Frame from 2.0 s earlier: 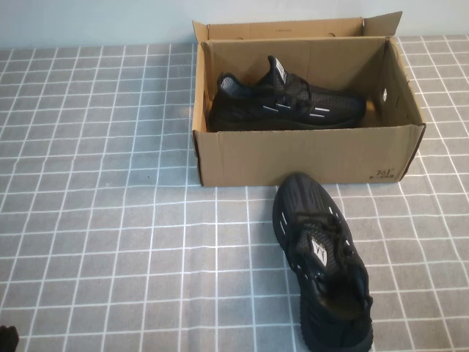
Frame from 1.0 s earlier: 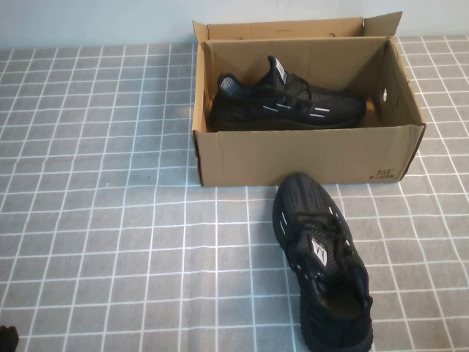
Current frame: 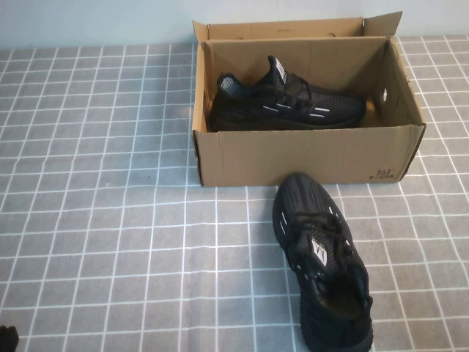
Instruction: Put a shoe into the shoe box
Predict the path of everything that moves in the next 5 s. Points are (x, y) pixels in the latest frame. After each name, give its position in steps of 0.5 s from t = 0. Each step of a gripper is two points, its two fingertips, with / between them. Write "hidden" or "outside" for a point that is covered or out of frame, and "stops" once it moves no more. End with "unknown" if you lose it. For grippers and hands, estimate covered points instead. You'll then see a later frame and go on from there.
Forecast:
black sneaker: (324, 264) (324, 264) (324, 264) (324, 264) (324, 264) (324, 264) (324, 263) (325, 263) (325, 263) (334, 262) (357, 262)
robot's right gripper: outside outside outside (386, 247)/(386, 247) (305, 291)/(314, 270) (322, 270)/(338, 233) (323, 259)/(339, 222) (326, 250)/(343, 212) (324, 249)/(335, 210) (323, 249)/(330, 223) (327, 239)/(328, 236)

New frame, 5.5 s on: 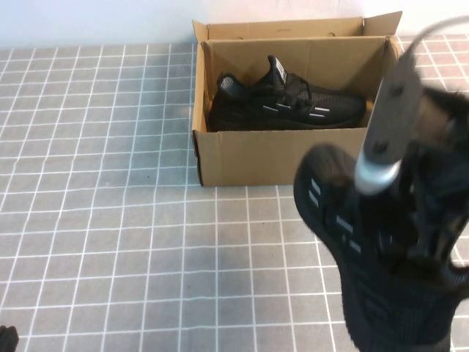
black sneaker: (380, 261) (358, 236) (340, 213) (344, 216) (343, 181) (368, 120) (334, 109) (336, 127) (338, 125) (343, 123) (343, 120)
robot's left gripper: (9, 333)/(9, 333) (9, 333)/(9, 333) (9, 313)/(9, 313) (0, 285)/(1, 285) (88, 222)/(88, 222) (168, 131)/(168, 131) (211, 75)/(211, 75) (264, 59)/(273, 85) (307, 49)/(314, 80) (308, 71)/(312, 102) (316, 88)/(320, 113)
robot's right gripper: (376, 205)/(377, 202) (328, 131)/(328, 128) (329, 155)/(330, 152) (333, 160)/(333, 157) (339, 127)/(340, 125) (382, 68)/(384, 66) (321, 61)/(322, 59) (326, 75)/(326, 73) (322, 74)/(322, 71) stops

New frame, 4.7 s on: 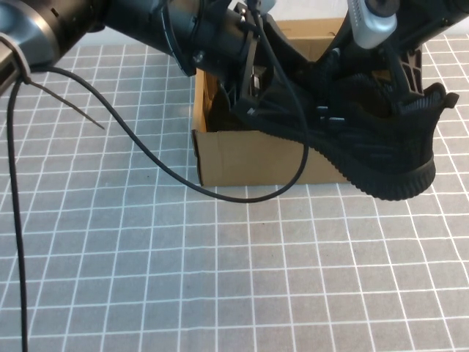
black sneaker: (346, 122) (342, 119) (337, 116) (327, 89) (319, 44) (318, 65) (318, 87) (316, 101) (312, 107) (309, 119) (306, 125)
robot's left gripper: (309, 72)/(312, 104) (317, 94)/(319, 108) (308, 109)/(308, 111) (309, 53)/(310, 55) (303, 31)/(304, 33) (302, 65)/(303, 67) (305, 86)/(306, 88) (303, 96)/(304, 97) (305, 103)/(305, 104) (309, 118)/(310, 119) (305, 110)/(314, 128)
robot's right gripper: (322, 74)/(321, 71) (322, 78)/(322, 75) (324, 86)/(327, 67) (400, 20)/(410, 5) outside outside outside outside outside stops

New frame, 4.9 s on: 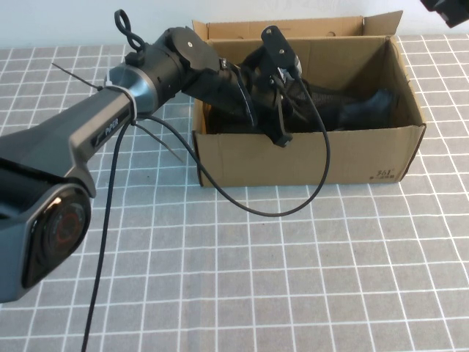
robot's left gripper: (307, 116)/(312, 125) (300, 45)/(319, 74) outside outside (54, 162)/(54, 162) (34, 265)/(34, 265) (46, 279)/(46, 279) stops
robot's right gripper: (427, 0)/(427, 0) (426, 0)/(426, 0) outside outside outside outside outside outside outside outside outside

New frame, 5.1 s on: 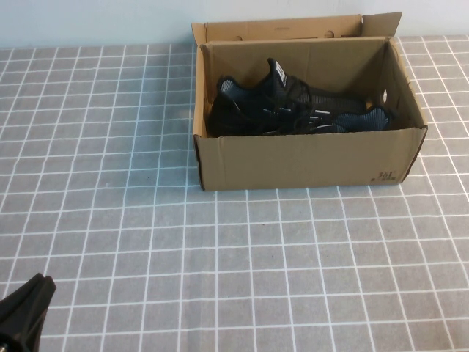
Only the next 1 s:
robot's left gripper: (46, 279)/(46, 279) (45, 279)/(45, 279) outside

